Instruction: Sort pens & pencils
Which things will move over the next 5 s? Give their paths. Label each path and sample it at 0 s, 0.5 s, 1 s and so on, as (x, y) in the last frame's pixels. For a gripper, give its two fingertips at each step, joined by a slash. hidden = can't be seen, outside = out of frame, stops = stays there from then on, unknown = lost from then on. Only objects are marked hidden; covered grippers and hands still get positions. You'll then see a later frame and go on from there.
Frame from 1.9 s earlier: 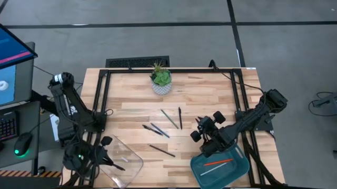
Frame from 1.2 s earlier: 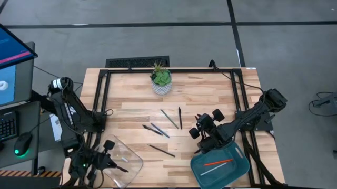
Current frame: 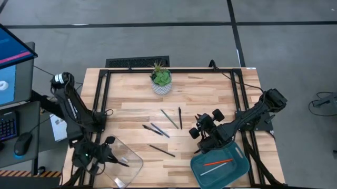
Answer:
blue pen: (160, 130) (160, 130) (160, 130) (160, 130) (160, 130) (160, 130) (161, 126) (162, 124) (162, 124) (162, 123) (163, 121)
robot's left gripper: (117, 161)/(117, 162) (118, 159)/(118, 161) (126, 146)/(126, 148) (139, 131)/(138, 133) (146, 129)/(146, 132) (149, 127)/(148, 131) (150, 130)/(148, 134) (153, 127)/(151, 131) stops

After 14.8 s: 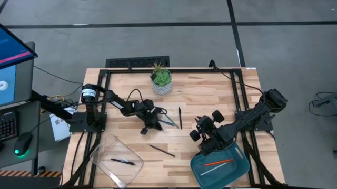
black pen: (157, 123) (151, 126) (145, 128) (139, 131) (128, 147) (124, 154) (122, 154) (121, 155) (121, 155) (123, 156) (124, 157)
robot's left gripper: (161, 130)/(160, 131) (160, 127)/(160, 127) (153, 130)/(153, 131) (143, 142)/(142, 143) (133, 157)/(133, 158) (128, 162)/(128, 163) (128, 161)/(128, 162) (130, 161)/(129, 163) (130, 161)/(129, 163) (130, 161)/(129, 163) (136, 151)/(135, 154)

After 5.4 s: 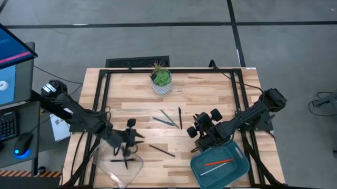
robot's left gripper: (145, 138)/(144, 141) (152, 125)/(152, 128) (161, 124)/(160, 126) (163, 122)/(162, 124) (162, 121)/(162, 123) (161, 119)/(160, 121) (161, 119)/(160, 122) (160, 118)/(160, 120) (163, 120)/(163, 123) stops

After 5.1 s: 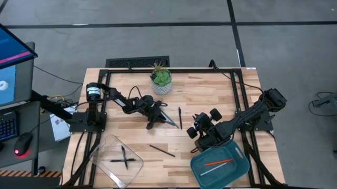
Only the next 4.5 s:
blue pen: (164, 121) (164, 121) (165, 121) (165, 121) (165, 121) (165, 121) (165, 121) (165, 123) (163, 124) (157, 121)

